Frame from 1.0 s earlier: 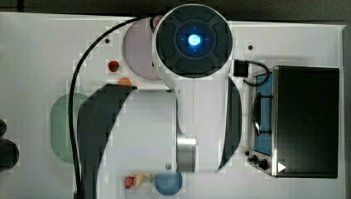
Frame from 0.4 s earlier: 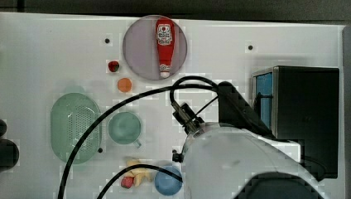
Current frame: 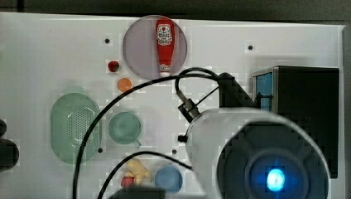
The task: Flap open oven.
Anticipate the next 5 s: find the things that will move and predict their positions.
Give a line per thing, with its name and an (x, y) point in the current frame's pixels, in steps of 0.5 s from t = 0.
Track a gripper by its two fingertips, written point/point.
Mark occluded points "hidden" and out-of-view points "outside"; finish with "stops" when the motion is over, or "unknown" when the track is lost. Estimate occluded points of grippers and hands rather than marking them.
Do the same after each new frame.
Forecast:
blue oven door with black handle: (263, 113) (263, 113) (263, 113) (263, 113) (263, 113) (263, 113) (263, 113) (256, 113) (239, 113) (232, 112) (232, 112)
gripper: (209, 137)/(197, 122) (232, 142)/(222, 132) (275, 138)/(264, 133) (291, 121)/(279, 119) (277, 121)/(267, 119) (274, 119)/(264, 118) (272, 118)/(263, 118) (253, 113)/(243, 114) (223, 114)/(216, 115) (212, 119)/(206, 120) (212, 117)/(206, 118)

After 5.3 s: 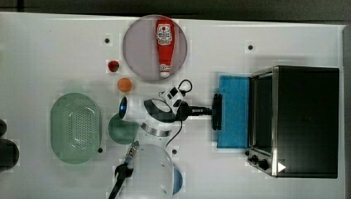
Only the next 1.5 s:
gripper: (210, 113)/(205, 113) (191, 94)/(184, 89) (199, 95)/(192, 83) (214, 111)/(209, 99)

